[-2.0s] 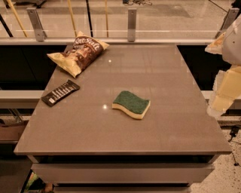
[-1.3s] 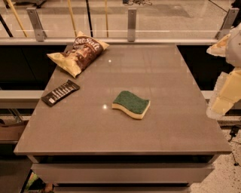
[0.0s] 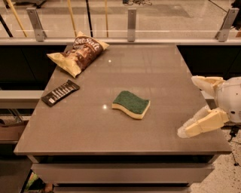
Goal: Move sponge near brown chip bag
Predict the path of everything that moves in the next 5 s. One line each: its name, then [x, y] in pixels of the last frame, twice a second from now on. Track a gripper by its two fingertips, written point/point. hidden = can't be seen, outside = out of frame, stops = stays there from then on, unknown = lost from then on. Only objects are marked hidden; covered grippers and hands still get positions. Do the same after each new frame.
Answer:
robot gripper: [180, 134]/[192, 78] [165, 130]/[182, 79] [151, 126]/[172, 79] [143, 127]/[164, 80] [135, 129]/[155, 81] [132, 129]/[148, 82] [130, 128]/[144, 84] [128, 123]/[141, 87] [127, 117]/[137, 91] [126, 113]/[135, 93] [126, 112]/[134, 93]

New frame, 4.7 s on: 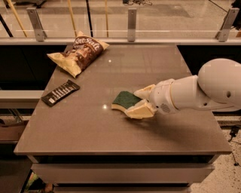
green and yellow sponge: [131, 105] [130, 104] [129, 98] [128, 89] [127, 80] [124, 71] [120, 62] [117, 56] [114, 59] [110, 62] [104, 63]
robot gripper: [126, 112]/[134, 93] [125, 111]/[134, 93] [125, 105]/[133, 87] [124, 96]/[132, 78] [124, 86]/[131, 69] [121, 77]/[128, 60] [118, 67]/[125, 52] [115, 61]/[122, 46] [111, 63]/[118, 49] [106, 66]/[113, 52] [99, 67]/[107, 54]

